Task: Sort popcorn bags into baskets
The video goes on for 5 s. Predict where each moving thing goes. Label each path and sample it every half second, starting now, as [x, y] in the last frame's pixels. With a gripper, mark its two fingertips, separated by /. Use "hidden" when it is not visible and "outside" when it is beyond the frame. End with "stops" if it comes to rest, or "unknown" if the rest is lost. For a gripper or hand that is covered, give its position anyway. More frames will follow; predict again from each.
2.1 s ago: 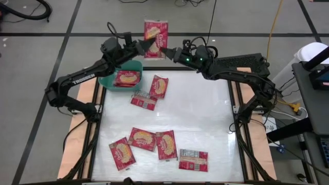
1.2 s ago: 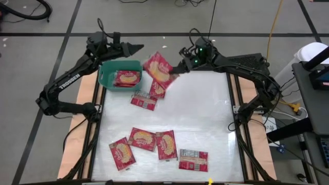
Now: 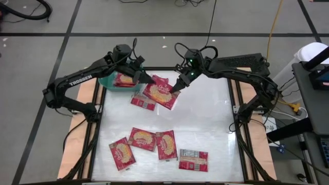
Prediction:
red popcorn bag: [161, 94] [155, 80] [149, 67] [136, 67] [129, 67] [131, 66] [133, 66] [132, 66] [131, 68] [129, 73] [128, 77]
robot's left gripper: [155, 82]/[155, 83] [155, 77]/[155, 78] [143, 60]/[143, 60] [126, 59]/[126, 59] [124, 61]/[125, 61] [126, 59]/[127, 59] [130, 65]/[130, 65] [127, 61]/[128, 61] [121, 66]/[121, 66] [121, 72]/[121, 72] [118, 71]/[122, 72]
robot's right gripper: [170, 92]/[170, 92] [168, 87]/[168, 87] [171, 71]/[172, 72] [172, 65]/[173, 66] [172, 63]/[173, 64] [172, 64]/[173, 64] [172, 65]/[173, 66] stops

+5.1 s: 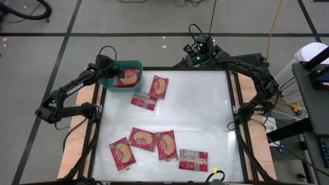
robot's left gripper: [118, 71]/[122, 72] [122, 69]/[128, 71] [129, 78]/[132, 79] [127, 77]/[128, 78] [134, 70]/[136, 70] [143, 81]/[146, 81] [142, 90]/[145, 91] [143, 98]/[145, 99] [143, 99]/[145, 100] [143, 97]/[145, 99] [142, 96]/[145, 97]
robot's right gripper: [173, 68]/[173, 68] [171, 72]/[171, 72] [170, 73]/[171, 73] [170, 76]/[171, 76] [171, 76]/[172, 75] [166, 76]/[168, 75] [160, 69]/[162, 68] [158, 72]/[161, 69] [163, 85]/[166, 82] [167, 91]/[171, 86] [169, 95]/[173, 91]

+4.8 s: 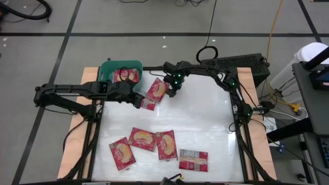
red popcorn bag: [157, 90] [157, 90] [157, 90] [157, 91] [163, 96] [163, 96] [163, 96] [163, 96] [163, 97] stops
robot's right gripper: [170, 97]/[173, 93] [163, 83]/[168, 80] [161, 83]/[166, 81] [166, 90]/[168, 88] [175, 100]/[175, 100] [174, 92]/[177, 90] [172, 89]/[177, 86] [170, 92]/[175, 90] [168, 91]/[173, 89] [168, 95]/[172, 92] [169, 99]/[171, 98]

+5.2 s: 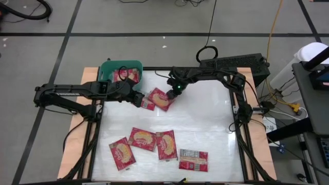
red popcorn bag: [161, 99] [158, 103] [156, 106] [155, 109] [154, 112] [154, 114] [152, 114] [151, 111] [156, 100] [164, 86] [166, 84]
robot's left gripper: [142, 94]/[145, 96] [143, 93]/[145, 95] [144, 90]/[147, 93] [146, 96]/[147, 103] [144, 107]/[145, 112] [141, 114]/[141, 117] [142, 114]/[142, 116] [146, 106]/[146, 108] [149, 84]/[150, 88] [147, 68]/[150, 73] [154, 73]/[155, 76]
robot's right gripper: [169, 99]/[170, 99] [167, 97]/[167, 97] [163, 101]/[163, 101] [161, 107]/[161, 107] [166, 108]/[166, 108] [164, 110]/[169, 110] [159, 113]/[162, 113] [159, 109]/[159, 109] [167, 98]/[167, 98] [177, 86]/[177, 86] [179, 84]/[179, 84]

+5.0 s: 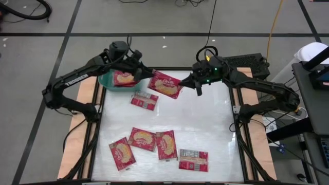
red popcorn bag: [166, 84] [167, 84] [161, 79] [143, 70] [128, 66] [126, 70] [126, 73] stops
robot's left gripper: [154, 73]/[155, 76] [161, 75]/[162, 76] [158, 72]/[158, 72] [137, 64]/[137, 65] [122, 60]/[123, 60] [120, 65]/[121, 65] [117, 65]/[119, 66] [120, 64]/[123, 65] [125, 77]/[125, 77] [127, 77]/[127, 77] [123, 73]/[124, 73]
robot's right gripper: [179, 84]/[179, 84] [179, 82]/[179, 82] [181, 75]/[181, 74] [184, 68]/[185, 66] [184, 66]/[185, 65] [183, 66]/[184, 66] [180, 70]/[181, 69] stops

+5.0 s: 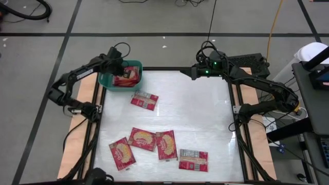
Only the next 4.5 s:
red popcorn bag with barcode: [144, 101] [144, 101] [144, 101] [144, 101] [145, 101] [149, 104] [155, 111] [155, 111] [155, 111] [160, 110]
robot's left gripper: [123, 73]/[124, 73] [125, 74]/[126, 75] [127, 94]/[128, 94] [133, 94]/[138, 97] [148, 101]/[150, 102] [155, 109]/[156, 110] [159, 113]/[160, 113] [138, 117]/[142, 119] [138, 111]/[144, 118] [144, 111]/[146, 114]
robot's right gripper: [180, 71]/[181, 70] [180, 70]/[182, 69] [180, 80]/[181, 78] [181, 94]/[182, 92] [181, 96]/[182, 94] [182, 97]/[182, 95] [184, 97]/[185, 95] [181, 107]/[183, 107] [179, 110]/[181, 110] [177, 110]/[178, 111]

